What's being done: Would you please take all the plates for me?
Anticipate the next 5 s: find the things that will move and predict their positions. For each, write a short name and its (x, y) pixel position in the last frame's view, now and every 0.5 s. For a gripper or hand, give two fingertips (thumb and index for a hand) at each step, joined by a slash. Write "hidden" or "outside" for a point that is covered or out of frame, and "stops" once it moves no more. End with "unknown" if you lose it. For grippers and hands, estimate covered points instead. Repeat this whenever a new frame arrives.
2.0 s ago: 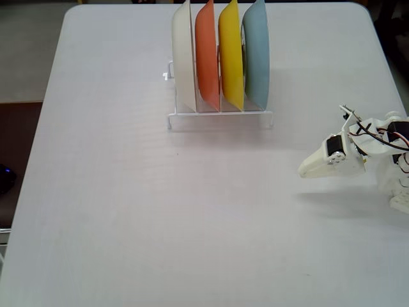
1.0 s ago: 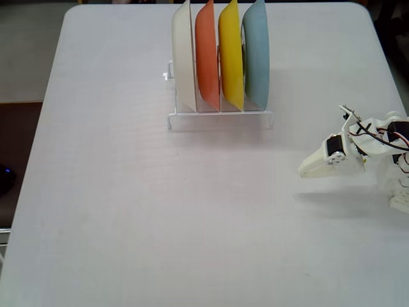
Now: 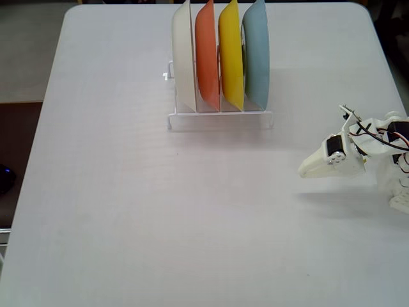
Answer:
blue plate: (256, 54) (256, 54) (256, 54) (256, 54) (256, 54) (256, 54) (257, 53) (261, 46) (266, 38) (276, 45) (282, 76)
gripper: (299, 169)/(299, 169) (299, 169)/(299, 169) (299, 168)/(298, 168) (292, 107)/(292, 107) (289, 54)/(279, 45) (291, 24)/(269, 16) (275, 27)/(253, 19) (266, 26)/(264, 25) outside outside (312, 17)/(312, 16)

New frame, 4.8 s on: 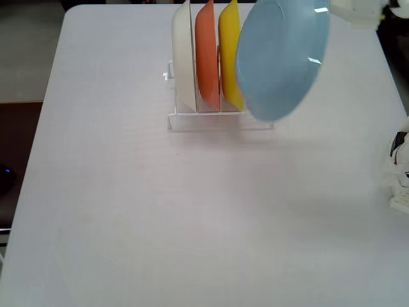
blue plate: (282, 49) (281, 117) (230, 131) (209, 130) (187, 118) (130, 103) hidden hidden hidden hidden hidden
yellow plate: (231, 55) (231, 55) (231, 55) (231, 55) (231, 55) (231, 55) (231, 55) (231, 55) (236, 52) (241, 50) (247, 56)
human hand: outside outside (73, 224)/(110, 240) (169, 226)/(185, 209) (148, 188)/(162, 179) (89, 171)/(104, 162) outside outside outside outside outside
gripper: outside (294, 39)/(295, 38) (250, 54)/(250, 53) (238, 51)/(238, 50) (234, 50)/(236, 45) (235, 66)/(236, 36) (270, 38)/(270, 38) (261, 32)/(239, 26) (251, 26)/(230, 21) (242, 20)/(240, 19) outside

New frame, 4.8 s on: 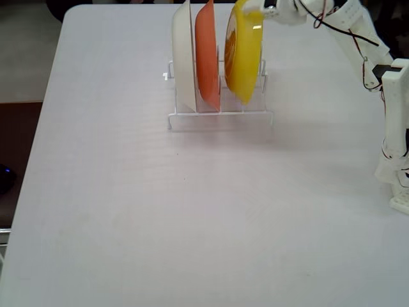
yellow plate: (244, 48) (251, 68) (259, 88) (266, 109) (207, 125) (187, 125) (175, 124) hidden hidden hidden hidden
human hand: outside outside outside outside (38, 81)/(87, 111) (101, 91)/(131, 114) (110, 90)/(134, 111) outside outside outside outside
gripper: (250, 7)/(250, 7) outside outside (280, 37)/(280, 36) (232, 55)/(232, 54) (214, 53)/(214, 52) (209, 43)/(219, 21) (216, 41)/(217, 20) (240, 41)/(236, 34) (238, 38)/(221, 29) (224, 24)/(208, 17)

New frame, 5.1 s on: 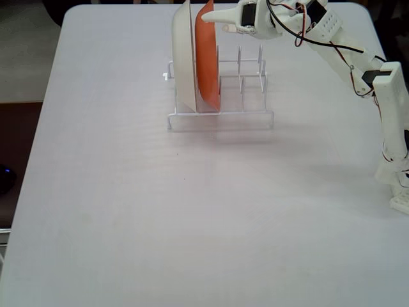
orange plate: (208, 55) (208, 55) (219, 53) (245, 31) (250, 60) (230, 88) (202, 93) (175, 98) (164, 93) hidden hidden
human hand: outside outside outside outside outside outside outside (107, 67)/(130, 80) (102, 59)/(121, 74) outside outside
gripper: (224, 26)/(207, 18) (217, 26)/(209, 21) (226, 16)/(226, 16) outside (270, 1)/(270, 0) (233, 39)/(234, 38) (217, 34)/(218, 33) (218, 30)/(219, 29) (211, 33)/(221, 8) (223, 12)/outside (227, 10)/(218, 1)

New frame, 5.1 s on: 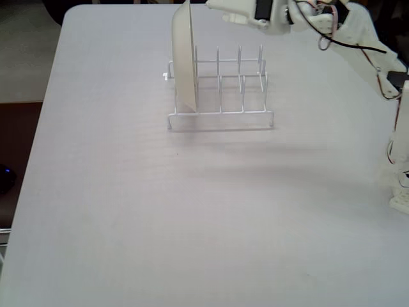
cream white plate: (185, 56) (185, 56) (185, 56) (185, 55) (190, 45) (199, 21) (205, 3) (194, 36) (179, 81) (170, 98) (167, 96)
human hand: outside outside outside outside outside outside outside outside (89, 196)/(124, 191) (101, 182)/(129, 178) (120, 159)/(137, 155)
gripper: (225, 15)/(209, 5) (217, 27)/(196, 19) (206, 27)/(186, 15) (198, 23)/(191, 15) (202, 4)/(201, 3) outside outside outside (222, 17)/(222, 17) (218, 20)/(219, 20) (219, 19)/(219, 18)

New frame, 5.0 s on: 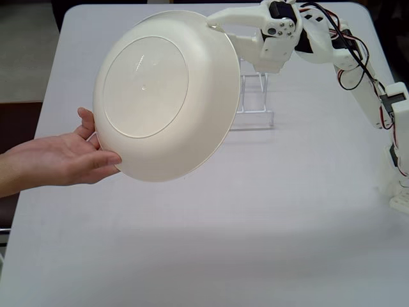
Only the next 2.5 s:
gripper: (219, 19)/(219, 18) (214, 25)/outside (222, 49)/(222, 36) (247, 59)/(247, 58) (260, 74)/(260, 74) (269, 102)/(269, 101)

